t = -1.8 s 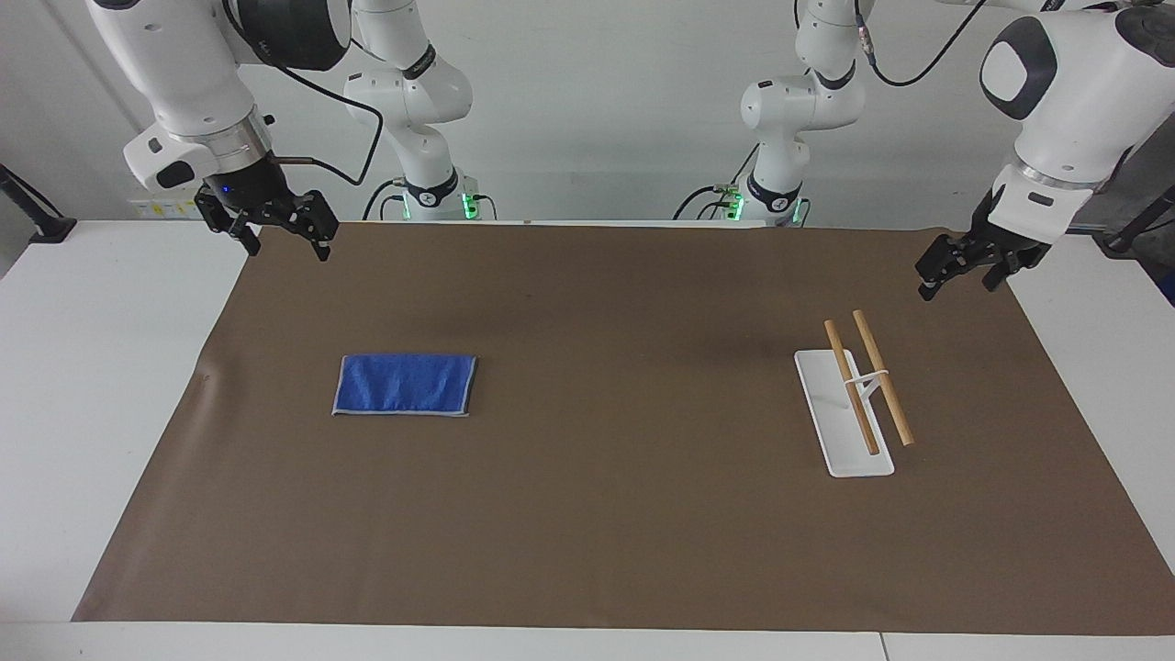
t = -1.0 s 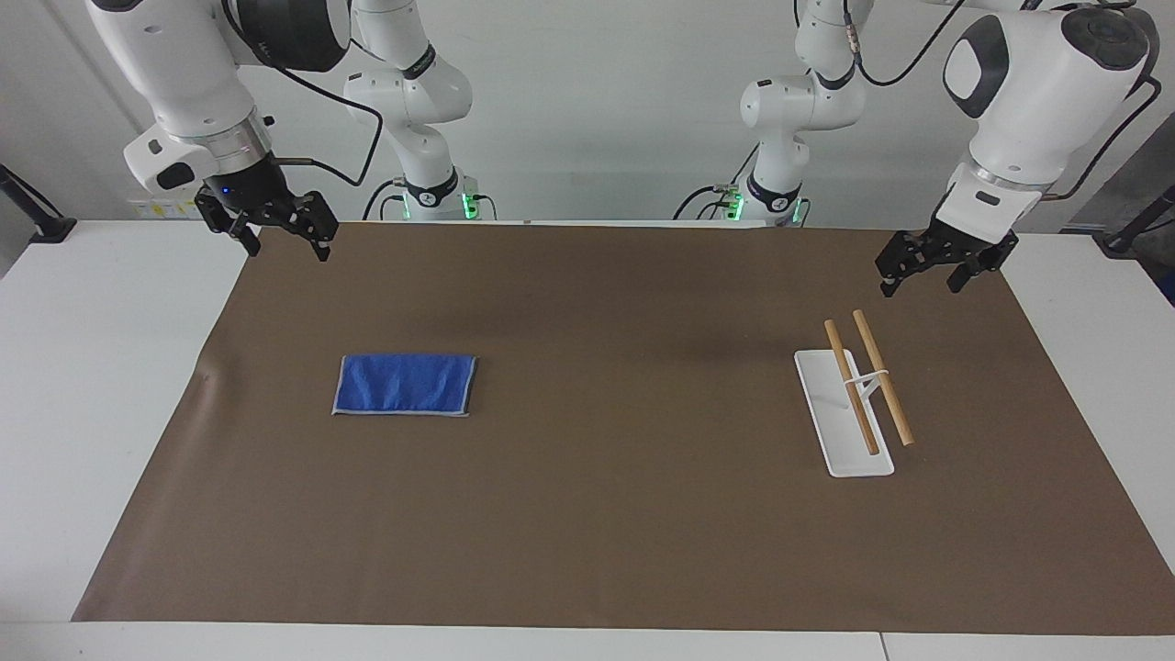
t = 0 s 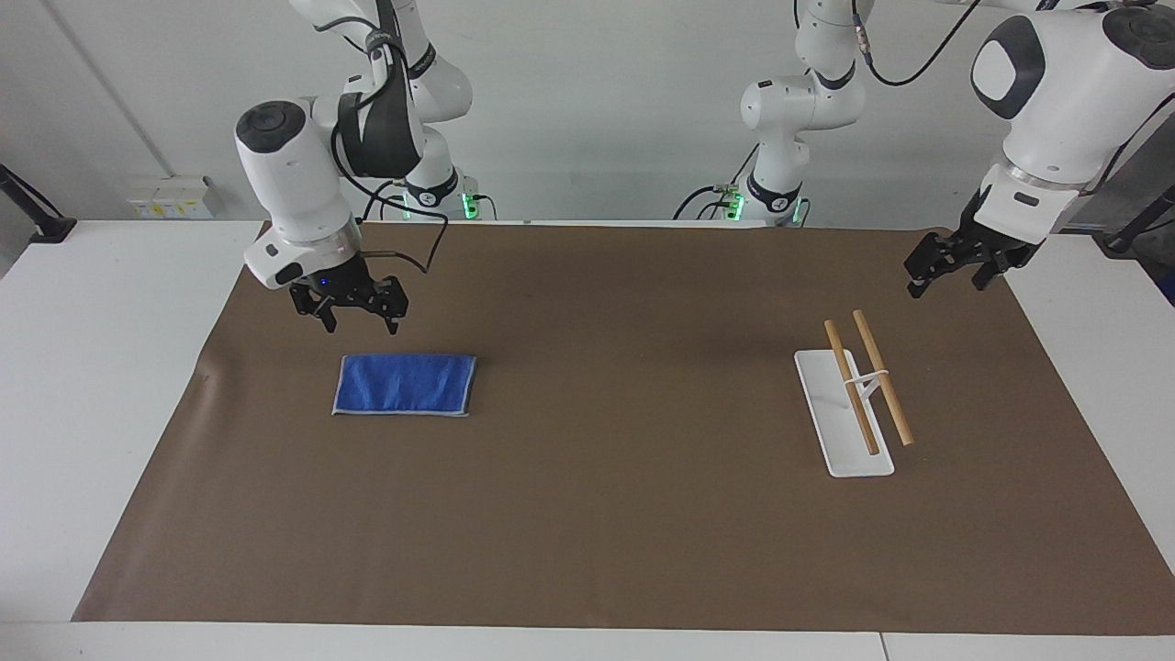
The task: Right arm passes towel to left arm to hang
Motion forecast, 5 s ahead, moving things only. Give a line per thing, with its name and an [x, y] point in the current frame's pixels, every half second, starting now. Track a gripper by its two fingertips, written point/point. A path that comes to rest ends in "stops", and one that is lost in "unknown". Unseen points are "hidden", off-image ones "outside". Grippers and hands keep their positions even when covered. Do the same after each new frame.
blue towel: [404, 384] [404, 384] [404, 384] [404, 385] [406, 390] [414, 398] [444, 393] [522, 369] [615, 358] [679, 346] [691, 340]
robot's left gripper: [918, 292]/[977, 284] [917, 292]/[977, 284] [917, 292]/[977, 284] [917, 292]/[977, 284] [917, 292]/[977, 284] [917, 292]/[977, 284] [917, 291]/[977, 283] [903, 281]/[962, 273] [831, 291]/[869, 271] [764, 322]/[775, 293] [762, 346]/[758, 322]
robot's right gripper: [335, 330]/[392, 331] [366, 374]/[416, 375] [371, 383]/[420, 382] [376, 389]/[421, 388] [395, 391]/[404, 391] [397, 391]/[399, 391] [432, 377]/[434, 377] [500, 355]/[502, 355] [616, 345]/[617, 345] [662, 333]/[662, 334] [672, 329]/[673, 329]

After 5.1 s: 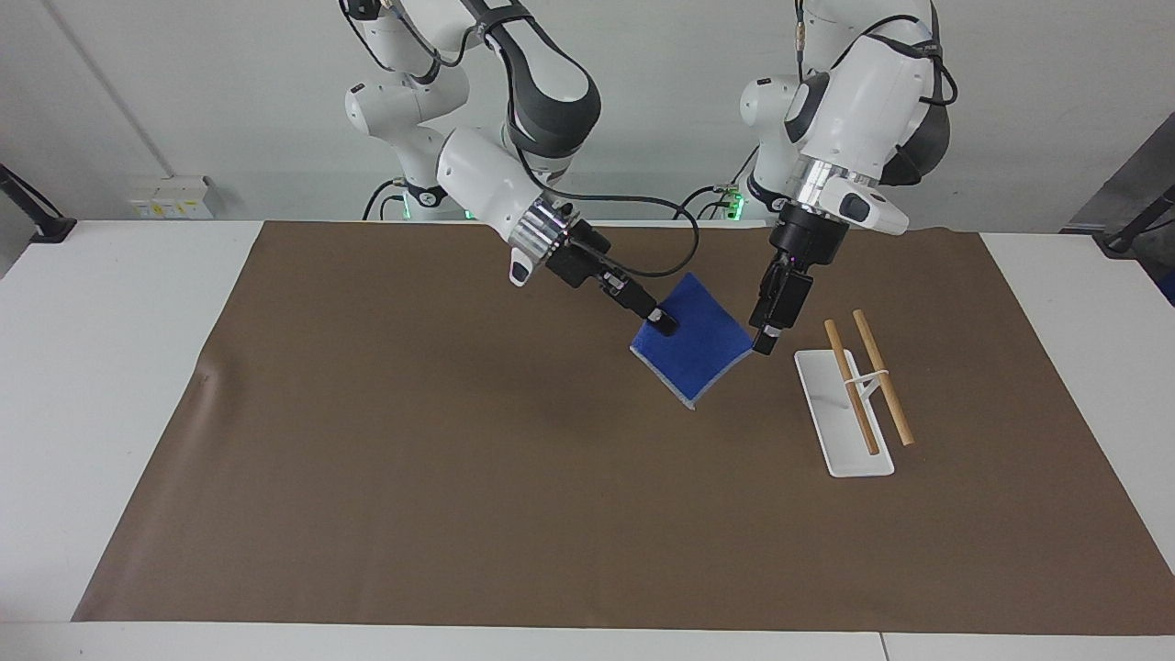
blue towel: [692, 340] [701, 336] [706, 336] [723, 349] [765, 370] [819, 383] [887, 390] [916, 391] [904, 394] [888, 396] [870, 401]
robot's left gripper: [763, 350]/[758, 327] [741, 352]/[737, 328] [733, 353]/[731, 339] [741, 354]/[741, 353] [788, 368]/[788, 367] [837, 385]/[837, 384] [936, 388]/[935, 387] [979, 388]/[979, 387] [958, 390]/[957, 389] [941, 391]/[938, 385] [961, 391]/[947, 360]
robot's right gripper: [672, 330]/[672, 330] [678, 327]/[679, 327] [684, 324]/[684, 324] [684, 324]/[684, 325] [632, 352]/[642, 354] [518, 398]/[551, 397] [408, 403]/[461, 402] [326, 344]/[384, 349] [270, 264]/[331, 270] [257, 247]/[318, 253] [256, 243]/[319, 245]

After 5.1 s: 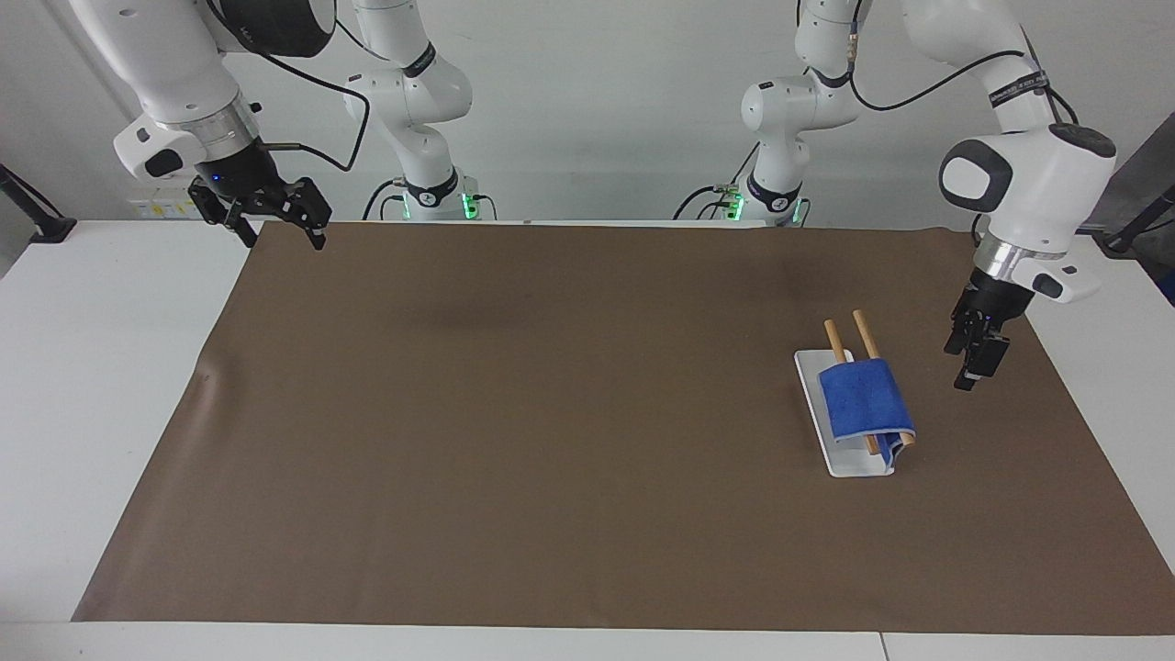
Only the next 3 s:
robot's left gripper: [964, 387]/[953, 354] [985, 345]/[984, 308] [949, 301]/[976, 271] [935, 281]/[987, 266] [934, 275]/[994, 266] stops

